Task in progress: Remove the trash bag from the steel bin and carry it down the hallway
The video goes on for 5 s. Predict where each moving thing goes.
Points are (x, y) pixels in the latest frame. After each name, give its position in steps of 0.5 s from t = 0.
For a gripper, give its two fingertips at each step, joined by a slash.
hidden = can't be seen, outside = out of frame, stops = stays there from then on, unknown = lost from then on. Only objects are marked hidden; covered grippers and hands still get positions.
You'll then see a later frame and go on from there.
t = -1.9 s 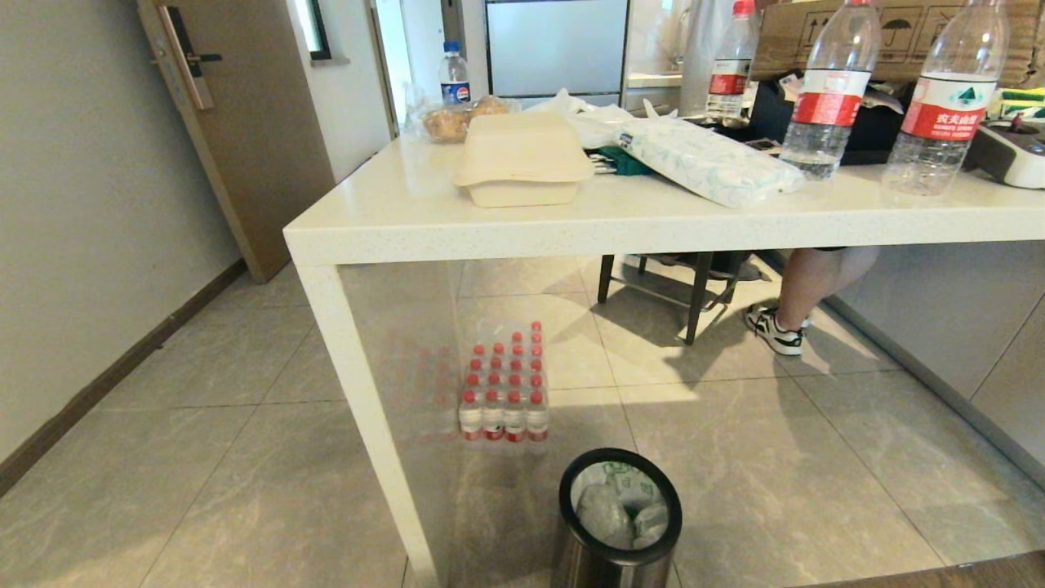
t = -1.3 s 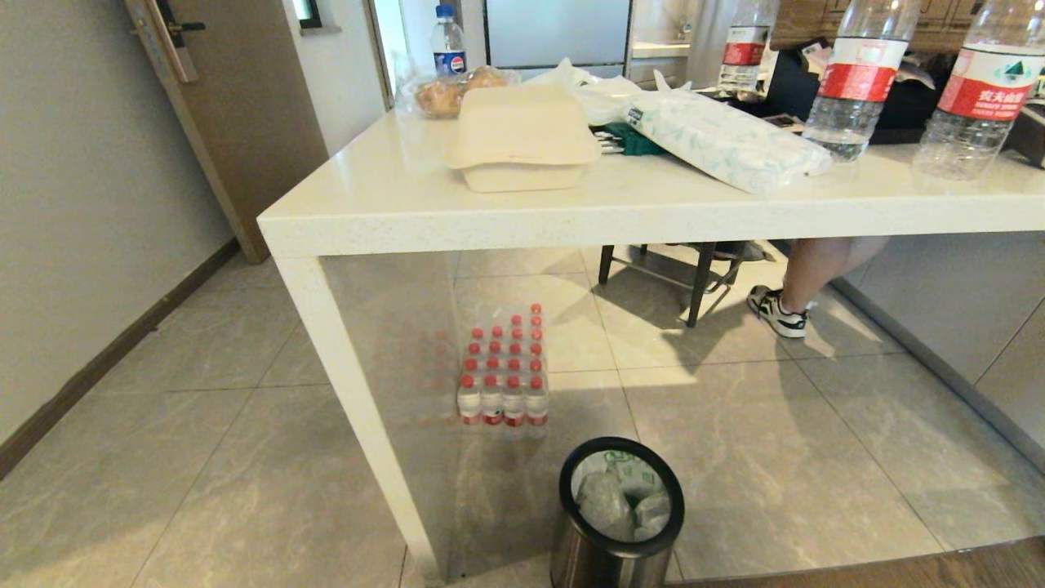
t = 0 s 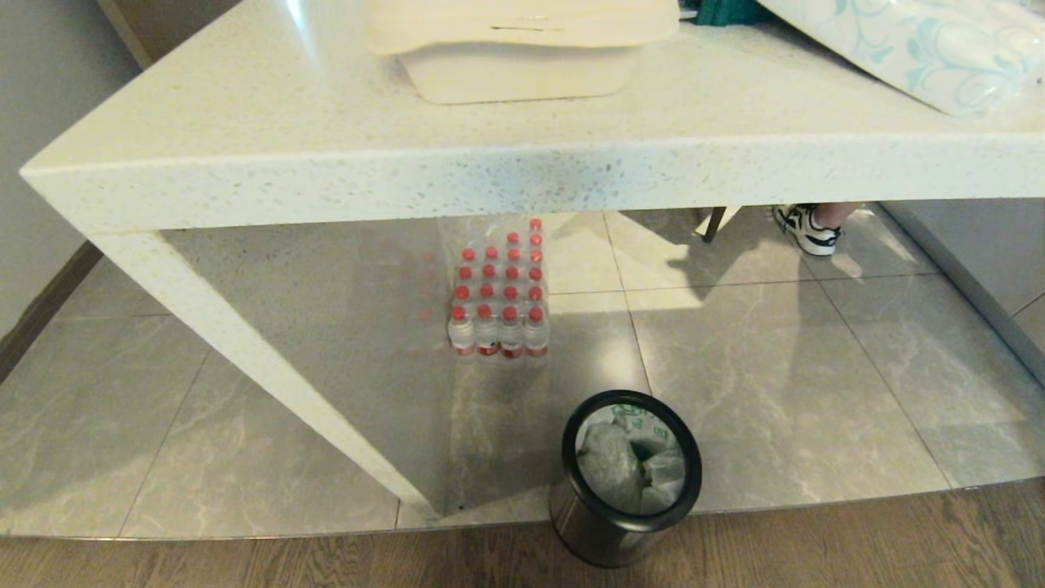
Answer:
steel bin outer shell with black rim: (625, 479) (627, 470) (627, 470) (627, 470) (627, 470) (627, 470) (627, 471) (627, 474) (627, 477) (635, 472) (645, 470)
robot's right gripper: outside outside (1040, 442)/(1042, 441) (837, 409)/(839, 409) (736, 410)/(740, 410) (694, 437)/(736, 436) (668, 454)/(725, 449) (666, 456)/(714, 452) (682, 450)/(696, 448) (691, 445)/(705, 443) (698, 435)/(713, 433)

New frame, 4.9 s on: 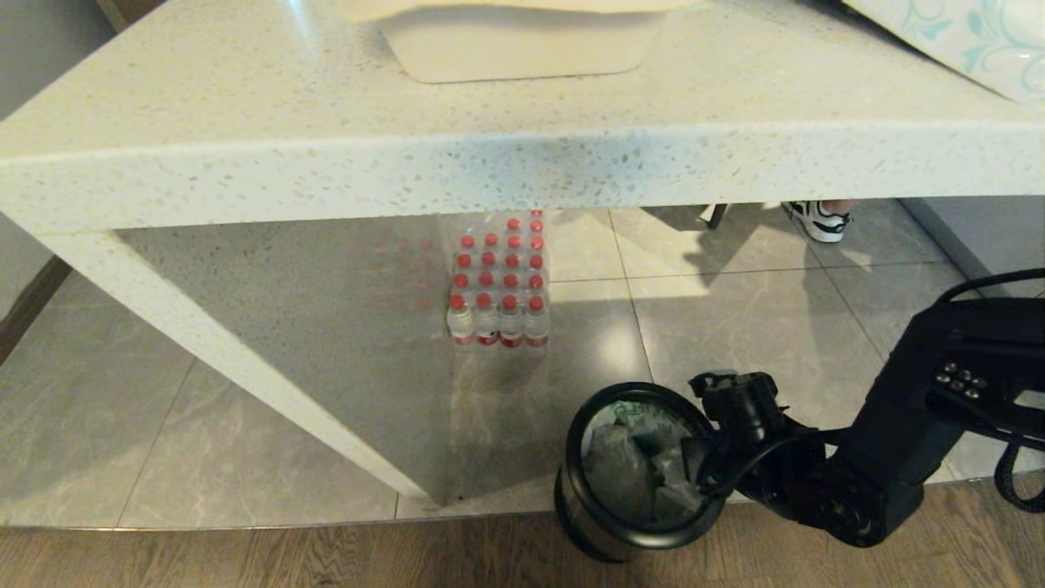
steel bin outer shell with black rim: (642, 470) (654, 468) (676, 473) (727, 478) (788, 482) (861, 478) (919, 455) (936, 431) (932, 421) (926, 418) (920, 433)
steel inner bucket with black base: (629, 479) (630, 480) (633, 484) (649, 490) (664, 493) stops
white trash bag with green print: (642, 462) (649, 465) (655, 473) (676, 479) (693, 485) stops
robot's right gripper: (696, 440)/(711, 438) (712, 437)/(728, 435) (743, 440)/(761, 437) (801, 437)/(820, 435) (886, 436)/(909, 435) (974, 441)/(1000, 443) outside outside outside (1037, 417)/outside (1027, 438)/(1043, 450)

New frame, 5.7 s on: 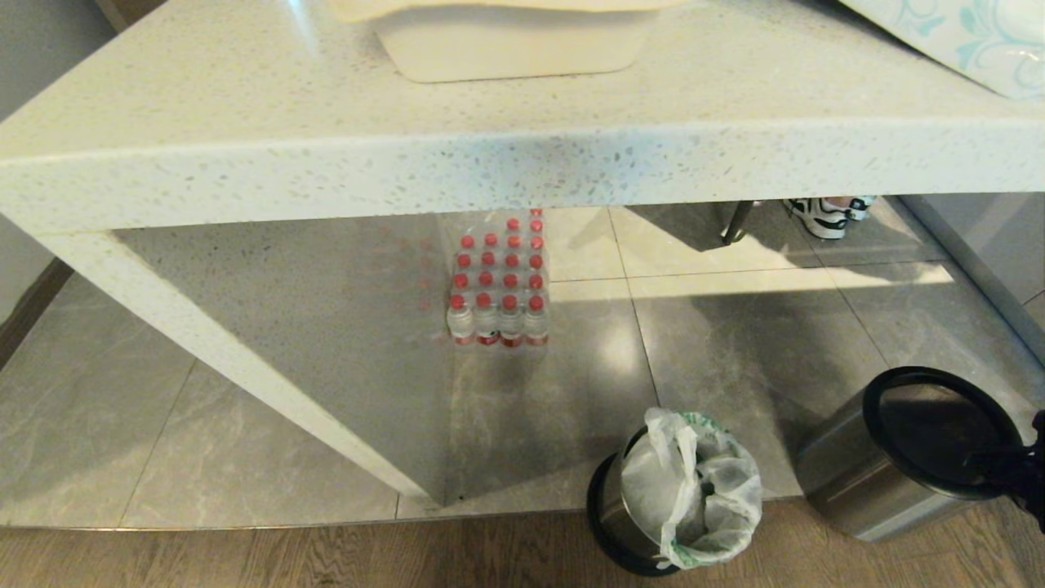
robot's right gripper: (994, 458)/(1009, 469) (993, 456)/(1033, 483) (1027, 439)/outside (1002, 427)/(1004, 428) (895, 444)/(897, 445) (838, 456)/(840, 456) (799, 465)/(800, 464) (768, 462)/(769, 461) (739, 479)/(770, 473) (725, 480)/(774, 471) (720, 478)/(776, 470)

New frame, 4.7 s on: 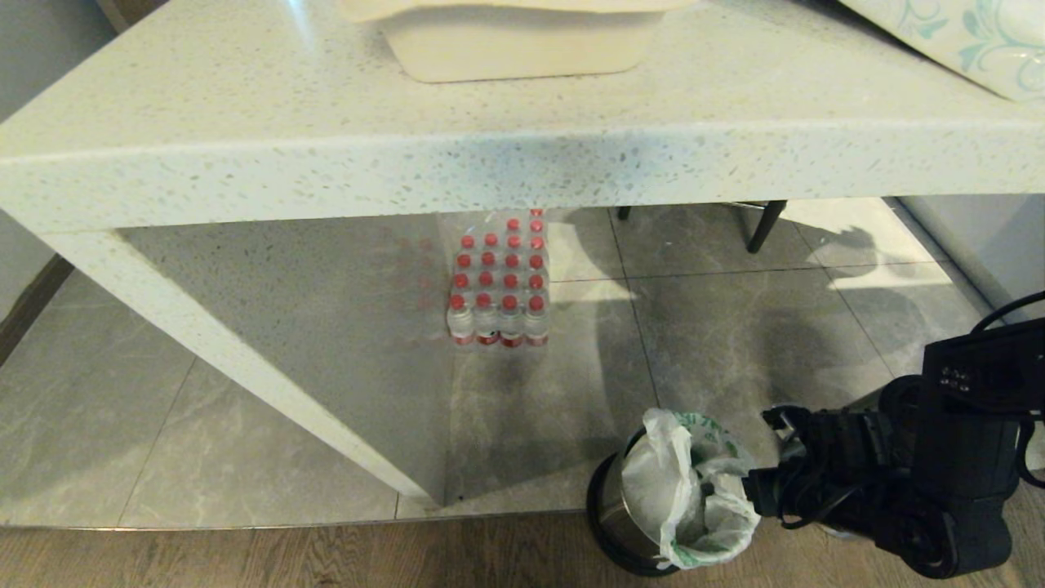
robot's right gripper: (721, 480)/(773, 471) (728, 476)/(772, 470) (750, 475)/(752, 475) (757, 468)/(758, 468) (763, 469)/(765, 468) (766, 468)/(767, 467) (765, 449)/(766, 449) (725, 452)/(727, 452) (698, 453)/(699, 453) (681, 475)/(683, 474) (670, 495)/(672, 494)

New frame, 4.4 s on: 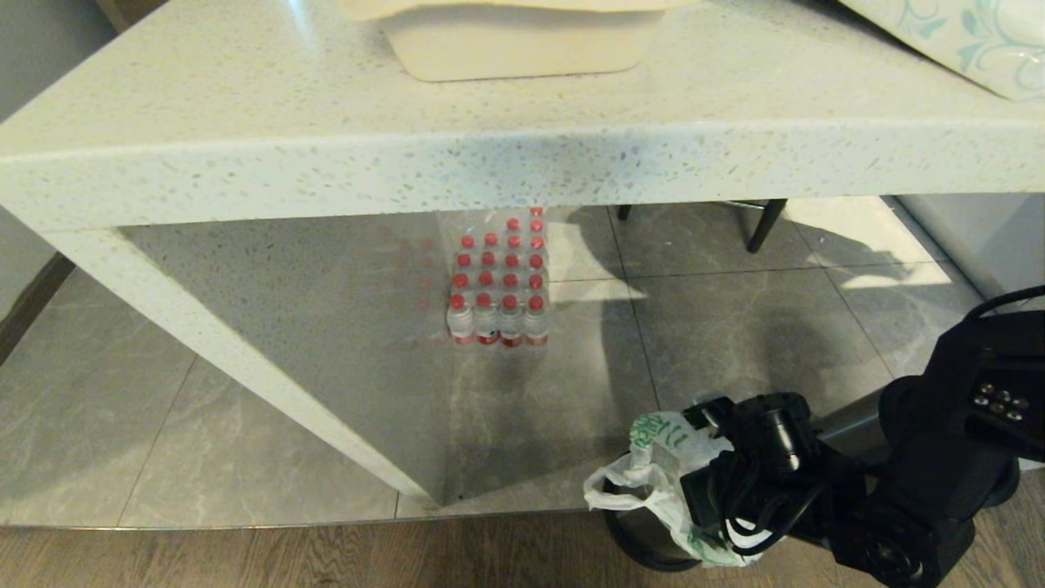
robot's right gripper: (681, 471)/(682, 471) (673, 490)/(674, 489) (669, 501)/(670, 501) (669, 504)/(671, 503) (656, 520)/(688, 495) (648, 543)/(695, 504) (651, 560)/(701, 511) (644, 558)/(692, 505) (643, 545)/(691, 495) (629, 508)/(681, 466) (633, 502)/(687, 464)

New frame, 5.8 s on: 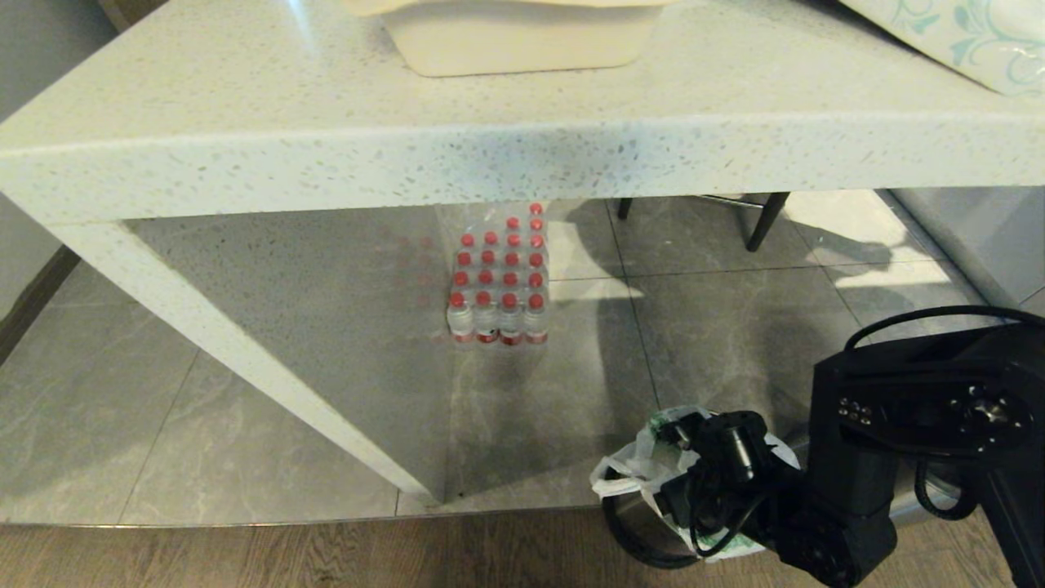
white trash bag with green print: (697, 482) (706, 479) (710, 479) (709, 480) (710, 480) (710, 480) (710, 480) (713, 479) (717, 475) (752, 461) (798, 444)
robot's right gripper: (646, 487)/(703, 457) (660, 478)/(719, 452) (663, 482)/(722, 455) (666, 485)/(726, 458) (669, 481)/(729, 455) (678, 485)/(739, 460) (675, 493)/(733, 468) (682, 483)/(719, 468) (705, 473)/(706, 473) (724, 447)/(725, 447) (789, 414)/(791, 414)

